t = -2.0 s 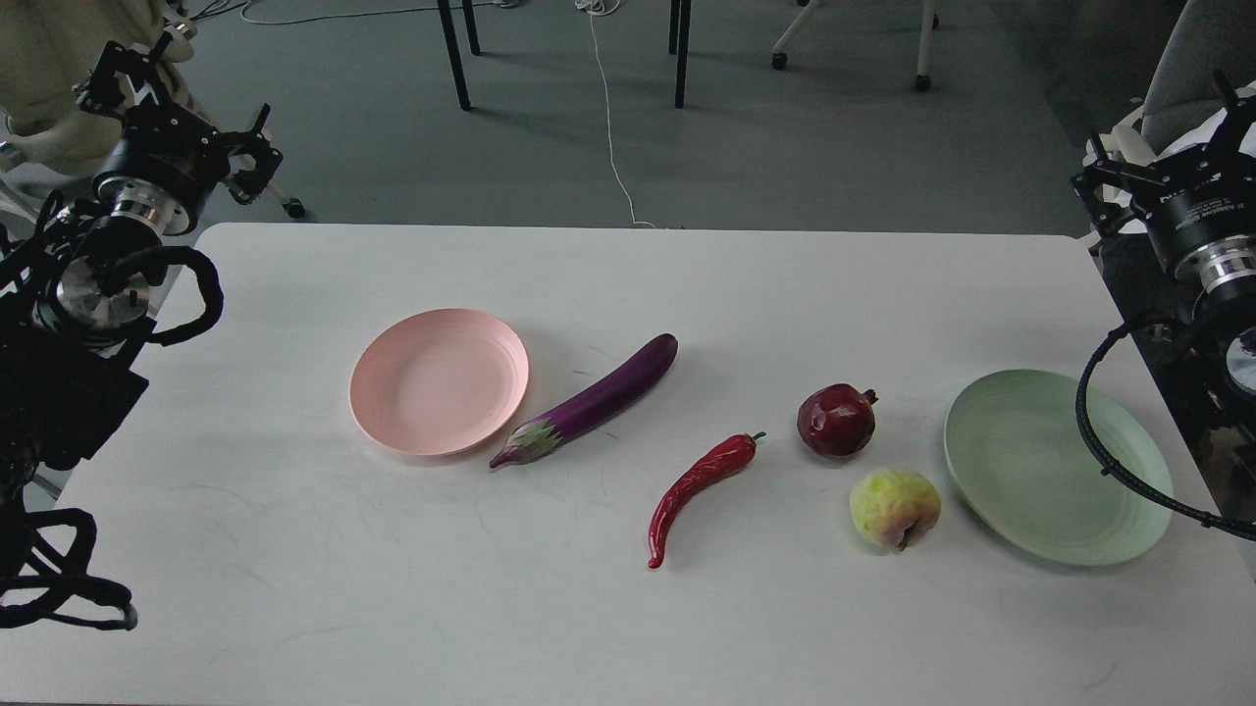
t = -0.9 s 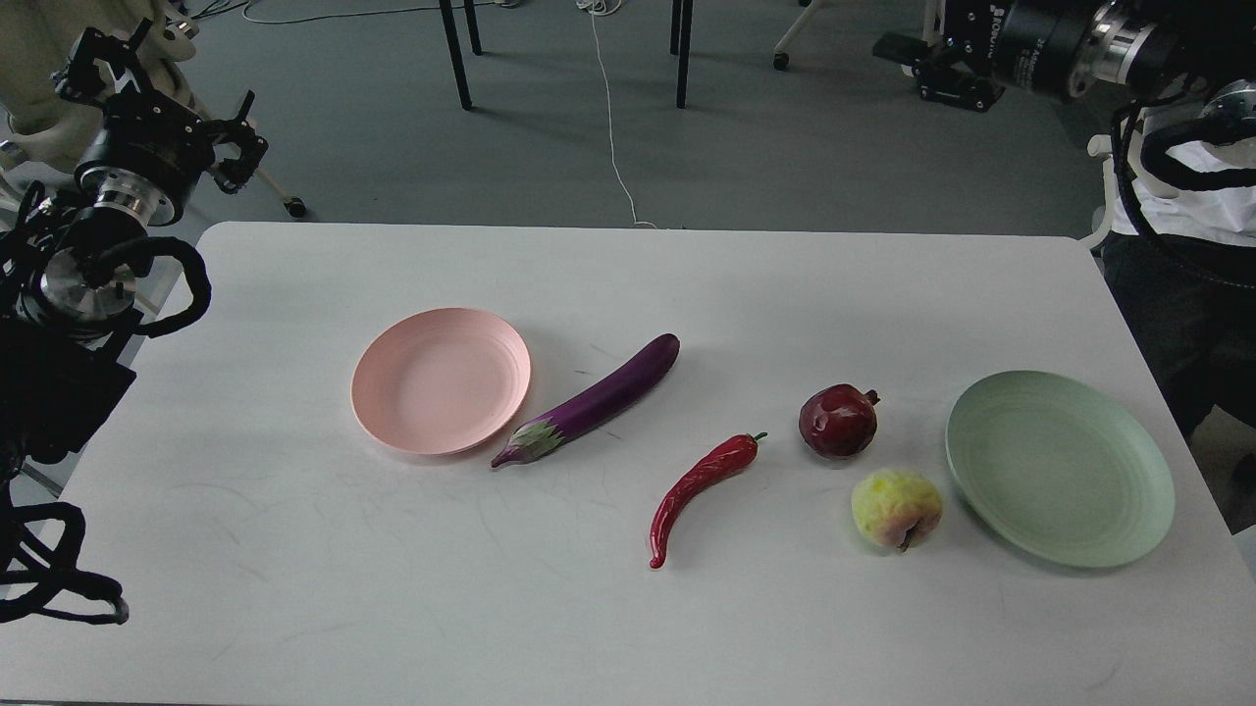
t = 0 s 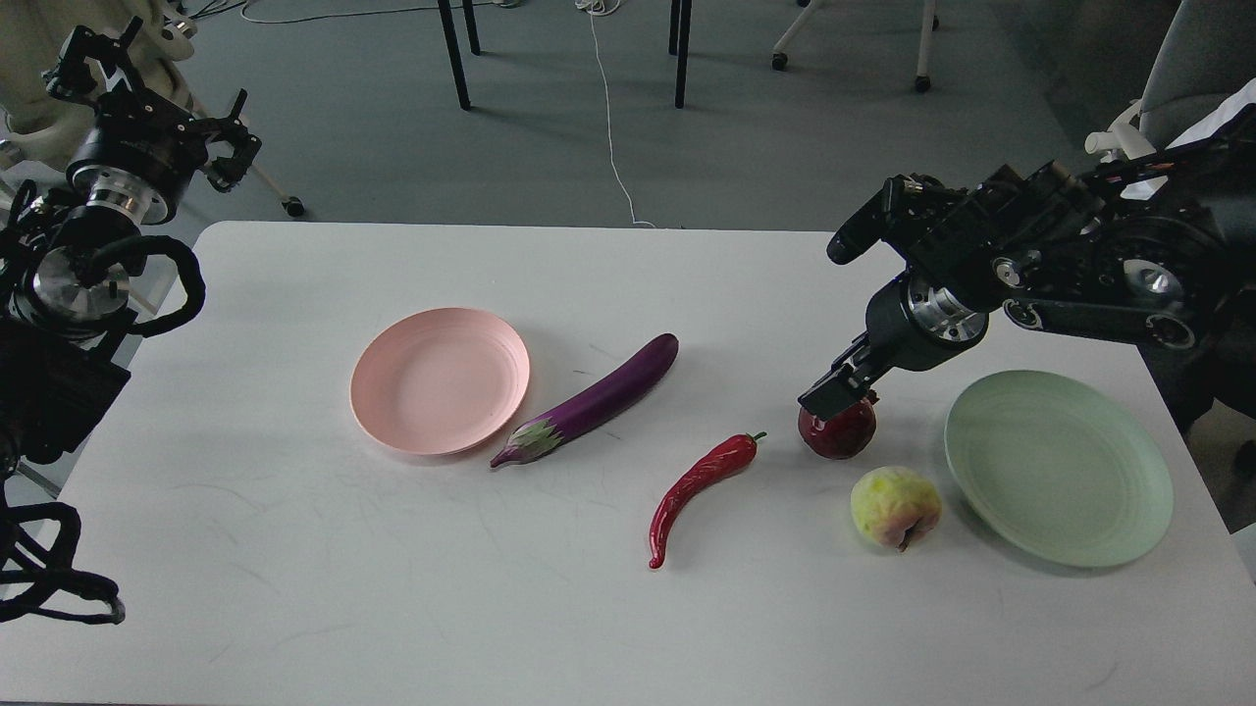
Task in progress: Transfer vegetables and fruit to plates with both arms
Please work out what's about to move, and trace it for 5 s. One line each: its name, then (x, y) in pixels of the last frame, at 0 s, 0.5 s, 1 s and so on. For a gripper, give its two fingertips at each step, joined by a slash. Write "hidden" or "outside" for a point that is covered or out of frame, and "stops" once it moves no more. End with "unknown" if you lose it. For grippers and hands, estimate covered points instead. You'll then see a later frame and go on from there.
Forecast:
dark red pomegranate: (836, 422) (836, 422) (836, 421) (863, 410) (1008, 374) (1083, 419) stops
yellow-green peach: (895, 508) (895, 508) (895, 508) (895, 508) (895, 508) (895, 508) (895, 508) (895, 508) (895, 508) (899, 506) (974, 477)
robot's left gripper: (138, 23)/(237, 86) (128, 25)/(228, 88) (111, 22)/(214, 86) (109, 25)/(212, 88) (108, 24)/(211, 88) (119, 31)/(220, 94) (114, 29)/(215, 93) (113, 29)/(214, 93) (108, 29)/(210, 93) (93, 30)/(196, 94) (77, 32)/(182, 96)
robot's right gripper: (806, 406)/(856, 354) (804, 424)/(847, 375) (808, 434)/(845, 390) (822, 400)/(847, 371) (977, 370)/(1012, 348) (1053, 423)/(1105, 391) (1048, 427)/(1115, 387) (884, 435)/(937, 384) (850, 504)/(899, 456) (864, 524)/(901, 483) (898, 436)/(926, 407)

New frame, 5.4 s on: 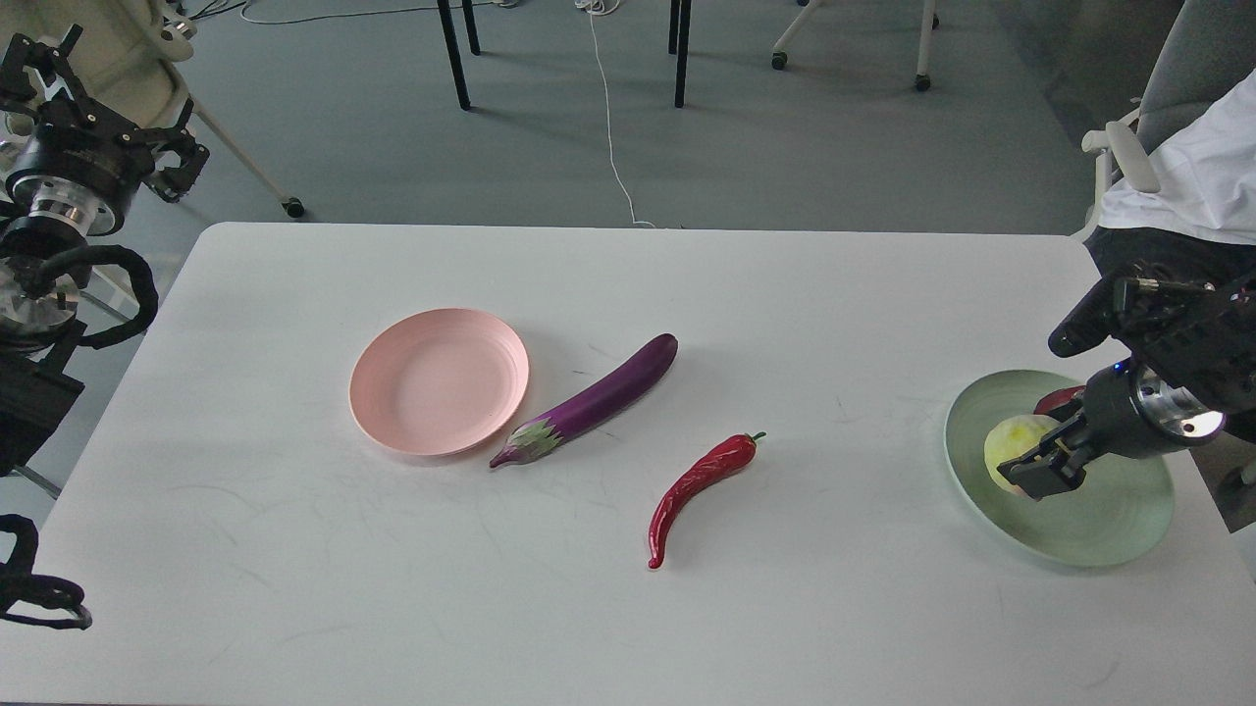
yellow-green peach: (1030, 455) (1047, 485) (1052, 500) stops
purple eggplant: (591, 404) (591, 404) (591, 404) (591, 404) (591, 404) (591, 404) (591, 404) (614, 405) (538, 357) (454, 370) (448, 393)
robot's left gripper: (77, 32)/(182, 96) (84, 33)/(188, 97) (86, 16)/(188, 86) (308, 7)/(338, 102) (614, 300)/(558, 300) (648, 425)/(607, 369) (623, 421)/(595, 385) (621, 426)/(608, 409) (589, 341)/(574, 325) (459, 402)/(419, 367) (488, 385)/(444, 344)
robot's right gripper: (1003, 466)/(1036, 429) (1029, 513)/(1083, 460) (949, 370)/(1014, 339) (868, 161)/(901, 209) (1034, 79)/(974, 165) (1182, 185)/(1089, 250) (1195, 190)/(1101, 256) (1197, 190)/(1102, 255) stops

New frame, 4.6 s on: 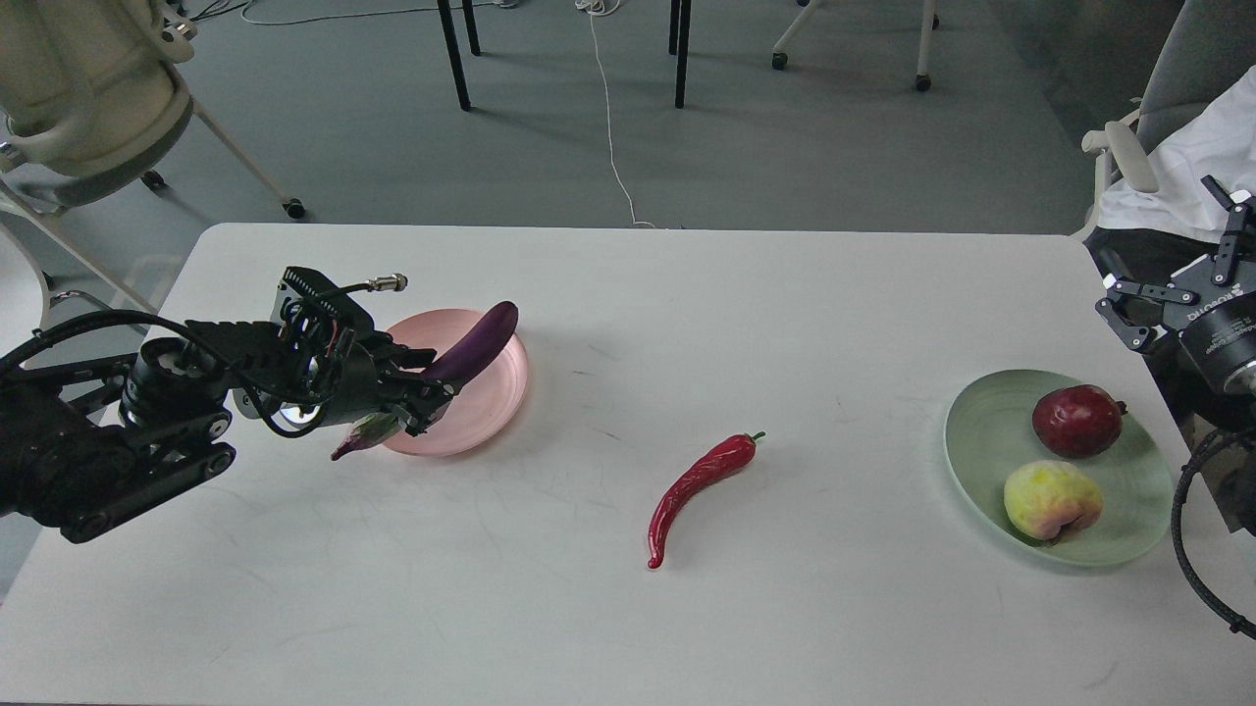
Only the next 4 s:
red chili pepper: (695, 486) (695, 486) (695, 486) (693, 483) (617, 431) (436, 325) (401, 347) (429, 361) (430, 361)
robot's left gripper: (465, 402)/(421, 364) (532, 359)/(490, 313) (743, 473)/(711, 412) (717, 495)/(703, 468) (694, 420)/(688, 411) (459, 326)/(453, 318) (432, 362)/(400, 330) (450, 340)/(395, 298) outside/(345, 77)
robot's right gripper: (1203, 182)/(1106, 246) (1222, 193)/(1124, 257) outside/(1181, 271) outside/(1179, 271) outside/(1183, 267) outside/(1182, 266) outside/(1175, 261) outside/(1175, 263) outside/(1214, 217)

